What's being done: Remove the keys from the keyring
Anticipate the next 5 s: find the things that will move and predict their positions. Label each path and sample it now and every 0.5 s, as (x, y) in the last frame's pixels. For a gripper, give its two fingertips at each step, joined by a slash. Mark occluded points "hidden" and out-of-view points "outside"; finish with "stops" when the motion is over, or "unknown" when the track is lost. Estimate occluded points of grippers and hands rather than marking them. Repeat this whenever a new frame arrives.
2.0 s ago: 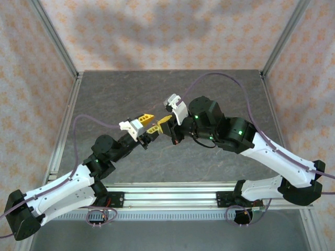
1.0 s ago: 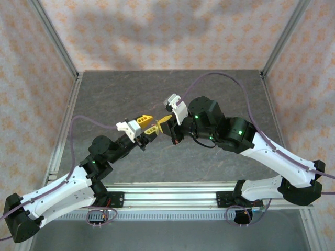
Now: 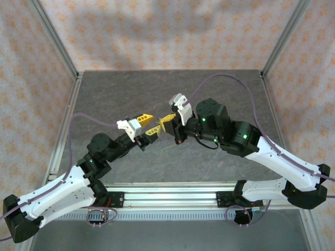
metal keyring: (159, 121) (159, 121) (158, 121) (158, 120) (158, 119) (158, 119) (158, 118) (159, 118) (161, 120) (164, 125) (165, 129)
silver key: (159, 121) (158, 122) (157, 121) (157, 120) (157, 120) (157, 120) (157, 119) (158, 120) (159, 122) (161, 126) (161, 130)
robot's left gripper: (153, 117)/(160, 125) (156, 116)/(162, 126) (157, 117)/(162, 125) (158, 115)/(164, 124) (159, 114)/(164, 121) (159, 114)/(163, 119) (157, 113)/(163, 120) (158, 115)/(160, 118) (159, 119)/(160, 119) (162, 123)/(162, 123) (163, 125)/(163, 125)
robot's right gripper: (162, 121)/(162, 121) (161, 122)/(161, 121) (161, 122)/(161, 122) (161, 120)/(161, 119) (160, 119)/(160, 119) (161, 118)/(161, 118) (160, 118)/(161, 118) (161, 118)/(161, 118) (164, 121)/(164, 121) (167, 127)/(167, 127) (167, 130)/(167, 130)

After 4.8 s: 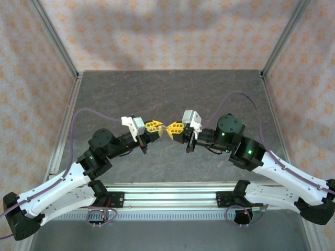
metal keyring: (165, 127) (164, 131) (164, 130) (164, 129) (164, 132) (163, 132) (161, 130) (159, 128) (157, 125) (152, 116) (150, 113)
silver key: (161, 129) (161, 131) (160, 131) (160, 130) (159, 132) (159, 132) (158, 131) (157, 129) (157, 129) (153, 122) (151, 118)
red-headed key: (159, 127) (159, 129) (158, 128) (158, 128) (157, 130) (157, 129) (156, 127) (155, 125) (154, 124) (150, 117) (148, 114)
robot's left gripper: (163, 124)/(163, 124) (163, 126)/(163, 127) (162, 126)/(163, 127) (162, 126)/(162, 126) (163, 129)/(163, 129) (164, 128)/(164, 128) (162, 126)/(163, 126) (162, 124)/(162, 124) (163, 123)/(163, 124) (157, 116)/(157, 116) (154, 112)/(154, 112)
robot's right gripper: (167, 130)/(167, 130) (167, 133)/(167, 133) (164, 134)/(164, 134) (167, 131)/(167, 131) (167, 135)/(167, 135) (166, 136)/(166, 136) (162, 134)/(162, 134) (159, 132)/(159, 132) (149, 138)/(149, 138) (153, 140)/(153, 140) (162, 130)/(167, 122)

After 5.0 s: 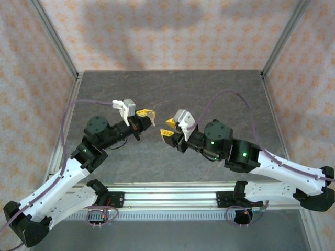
metal keyring: (150, 113) (150, 111) (150, 111) (150, 111) (150, 111) (150, 111) (150, 111) (150, 112) (151, 112) (152, 111) (159, 108)
silver key: (151, 118) (151, 116) (151, 115) (151, 115) (151, 115) (150, 112) (150, 111) (151, 112) (151, 111) (152, 111) (158, 107)
red-headed key: (148, 114) (147, 113) (147, 113) (147, 113) (147, 113) (147, 113) (147, 113) (147, 113) (149, 113) (151, 113) (157, 111)
robot's left gripper: (154, 112)/(154, 112) (152, 112)/(152, 112) (152, 112)/(152, 112) (152, 112)/(152, 112) (152, 112)/(152, 112) (152, 112)/(152, 112) (151, 112)/(152, 112) (151, 112)/(152, 112) (153, 115)/(153, 115) (152, 115)/(154, 116) (144, 112)/(152, 118)
robot's right gripper: (162, 130)/(167, 123) (153, 120)/(161, 113) (149, 125)/(155, 119) (149, 122)/(153, 119) (150, 121)/(154, 117) (150, 120)/(153, 117) (151, 117)/(154, 115) (153, 115)/(153, 115) (154, 118)/(154, 118) (155, 118)/(155, 118) (163, 107)/(164, 107)

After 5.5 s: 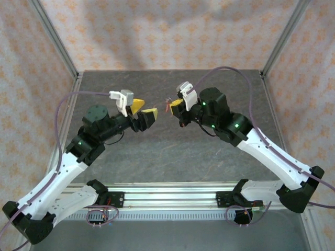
metal keyring: (170, 103) (168, 105) (167, 105) (165, 105) (164, 105) (164, 104) (163, 104) (163, 103) (162, 101) (161, 100) (159, 97)
silver key: (169, 101) (168, 103) (166, 105) (165, 105) (164, 105) (164, 104) (163, 102) (162, 101) (161, 99) (161, 98) (160, 95)
red-headed key: (167, 107) (166, 108) (165, 108) (164, 108) (163, 108) (162, 107) (162, 106) (161, 105) (159, 104) (158, 102) (157, 101)
robot's left gripper: (144, 102)/(156, 109) (159, 105)/(167, 110) (161, 105)/(168, 110) (161, 105)/(167, 110) (161, 104)/(167, 109) (161, 104)/(167, 109) (157, 105)/(164, 109) (152, 96)/(155, 98) (154, 96)/(154, 97) (152, 99)/(153, 101) (150, 103)/(154, 107)
robot's right gripper: (171, 105)/(171, 105) (172, 108)/(172, 108) (167, 109)/(167, 109) (166, 109)/(166, 109) (165, 111)/(165, 110) (167, 108)/(167, 108) (165, 107)/(165, 106) (163, 107)/(163, 107) (162, 107)/(162, 107) (161, 103)/(161, 103) (161, 99)/(161, 99)

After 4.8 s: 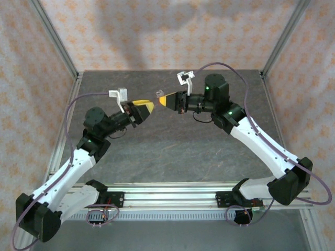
metal keyring: (160, 97) (158, 97) (156, 100) (156, 101) (156, 101) (155, 102) (155, 103) stops
silver key: (160, 95) (159, 95) (157, 97) (156, 98) (156, 99) (155, 99) (155, 100) stops
red-headed key: (158, 101) (157, 101) (153, 102) (152, 102) (151, 102) (150, 102) (150, 101) (149, 102) stops
robot's left gripper: (150, 101)/(153, 104) (151, 100)/(156, 105) (152, 98)/(158, 103) (151, 96)/(157, 103) (148, 97)/(153, 104) (149, 97)/(155, 103) (151, 97)/(155, 102) (150, 96)/(155, 103) (142, 99)/(149, 106) (146, 100)/(153, 107) (147, 100)/(151, 104)
robot's right gripper: (161, 100)/(161, 100) (159, 100)/(159, 100) (157, 103)/(157, 103) (156, 103)/(156, 103) (156, 104)/(156, 104) (156, 106)/(156, 106) (156, 107)/(156, 107) (156, 107)/(156, 107) (156, 106)/(156, 106) (155, 108)/(155, 108) (155, 109)/(155, 109)

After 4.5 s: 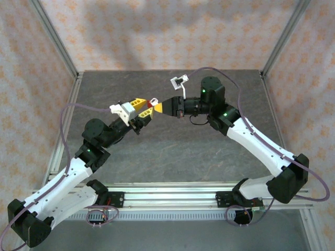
robot's left gripper: (146, 101)/(152, 107) (147, 100)/(151, 104) (148, 101)/(151, 104) (149, 100)/(151, 101) (151, 102)/(152, 102) (153, 105)/(153, 105) (155, 106)/(155, 106) (155, 108)/(155, 108) (156, 110)/(156, 110) (156, 115)/(156, 116) (154, 113)/(158, 117)
robot's right gripper: (155, 108)/(155, 108) (155, 109)/(155, 109) (155, 108)/(155, 108) (154, 108)/(154, 108) (154, 109)/(154, 109) (158, 111)/(158, 111) (159, 111)/(160, 111) (160, 112)/(160, 112) (159, 114)/(159, 114) (160, 119)/(160, 119) (160, 118)/(160, 118)

